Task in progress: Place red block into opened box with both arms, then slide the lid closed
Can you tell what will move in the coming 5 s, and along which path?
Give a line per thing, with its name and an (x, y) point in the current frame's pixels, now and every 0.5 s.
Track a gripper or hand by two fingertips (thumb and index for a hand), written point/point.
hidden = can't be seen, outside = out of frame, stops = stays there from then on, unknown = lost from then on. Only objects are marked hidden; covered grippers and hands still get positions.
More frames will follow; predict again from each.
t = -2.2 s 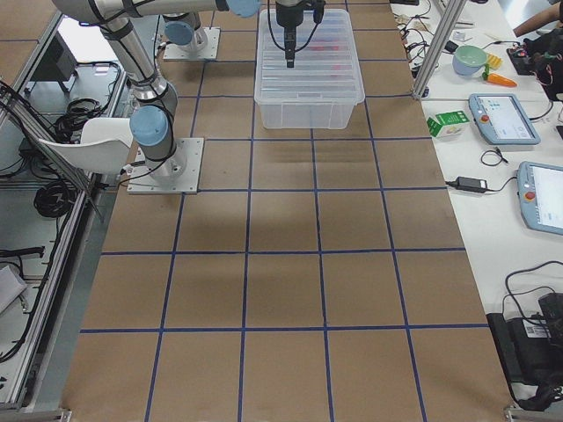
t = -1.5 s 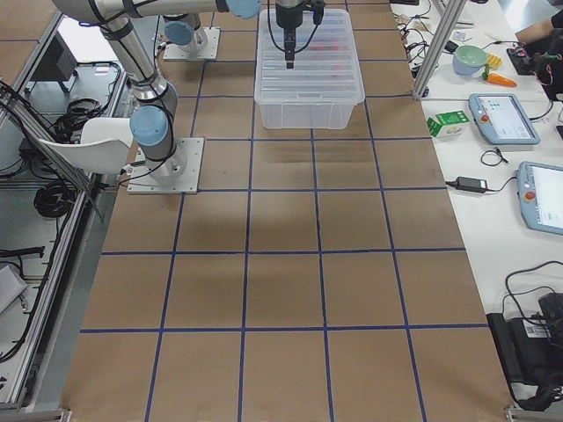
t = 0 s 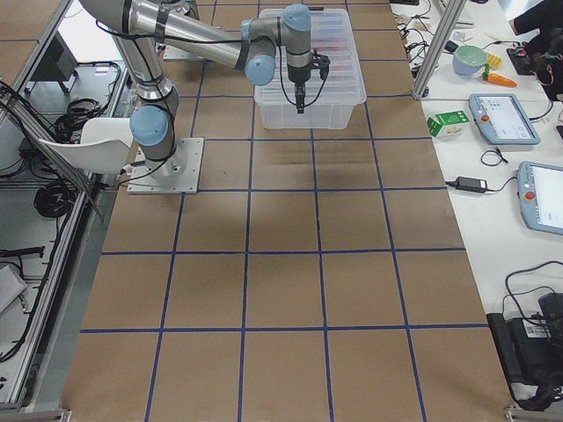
clear plastic lid: (310, 55) (310, 55) (310, 58) (309, 66) (309, 74) (308, 81) (308, 87) (308, 91) stops
robot's left gripper: outside outside outside outside outside outside outside outside/(311, 8) (309, 9)/(310, 17) (307, 16)/(308, 24) (305, 21)/(306, 29)
robot's right gripper: (300, 96)/(300, 112) (304, 100)/(303, 117) (306, 103)/(306, 120) (307, 115)/(307, 133) (307, 126)/(309, 145) (305, 138)/(309, 158) (304, 145)/(308, 165) (304, 145)/(308, 165) (304, 145)/(308, 165) (303, 135)/(306, 155) (294, 106)/(295, 127)

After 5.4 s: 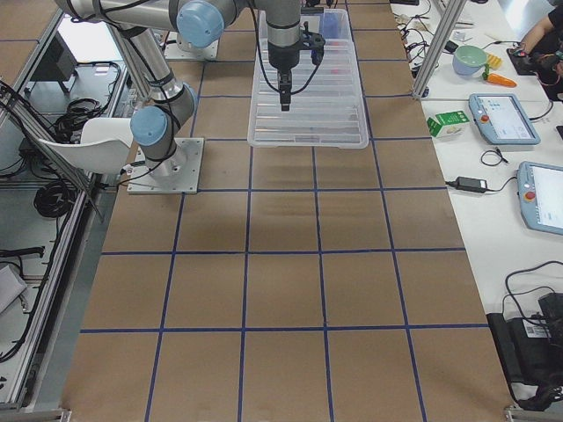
robot's left gripper: (303, 23)/(304, 31) (303, 27)/(304, 30) (309, 17)/(310, 20) outside outside outside (300, 13)/(301, 17) (297, 30)/(298, 34) (298, 40)/(299, 44) (299, 48)/(300, 51) (298, 53)/(299, 56)
robot's right gripper: (285, 89)/(286, 110) (286, 71)/(285, 91) (284, 59)/(283, 77) (286, 58)/(285, 76) (292, 56)/(292, 74) stops

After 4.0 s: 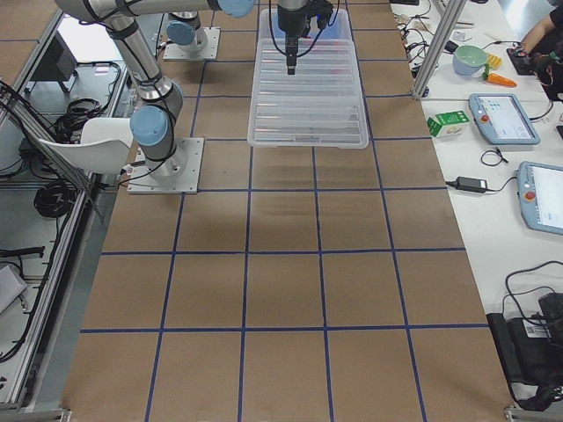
clear plastic lid: (308, 91) (308, 91) (308, 91) (308, 91) (308, 91) (308, 91) (308, 91) (308, 91) (308, 89) (309, 82) (309, 68)
person's hand: (523, 52)/(518, 53) (523, 52)/(518, 53) (523, 52)/(518, 53) (523, 52)/(518, 53) (523, 52)/(518, 53) (522, 51)/(517, 52) (522, 51)/(516, 52) (522, 51)/(517, 52) (523, 52)/(517, 53) (524, 51)/(519, 52) (536, 45)/(532, 46)
robot's left gripper: (298, 41)/(299, 44) (299, 48)/(300, 51) (298, 53)/(299, 56) (297, 52)/(298, 58) (305, 36)/(307, 46) (311, 4)/(313, 13) outside outside outside outside outside
robot's right gripper: (292, 56)/(291, 74) (292, 56)/(291, 74) (291, 56)/(291, 74) (291, 56)/(290, 74) (293, 63)/(294, 81) (295, 95)/(296, 117) (297, 136)/(300, 159) (295, 151)/(298, 172) (296, 147)/(298, 169) (299, 134)/(300, 155) (301, 118)/(301, 137)

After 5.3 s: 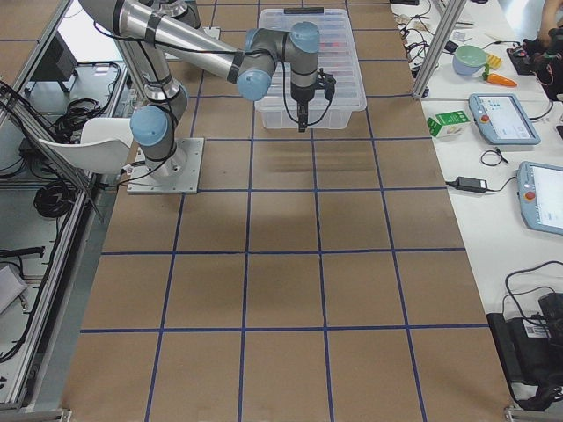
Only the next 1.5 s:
person's hand: (542, 42)/(538, 42) (530, 46)/(526, 47) (523, 49)/(517, 51) (523, 49)/(517, 51)
robot's right gripper: (301, 112)/(302, 131) (300, 105)/(302, 123) (302, 101)/(304, 119) (302, 81)/(305, 99)

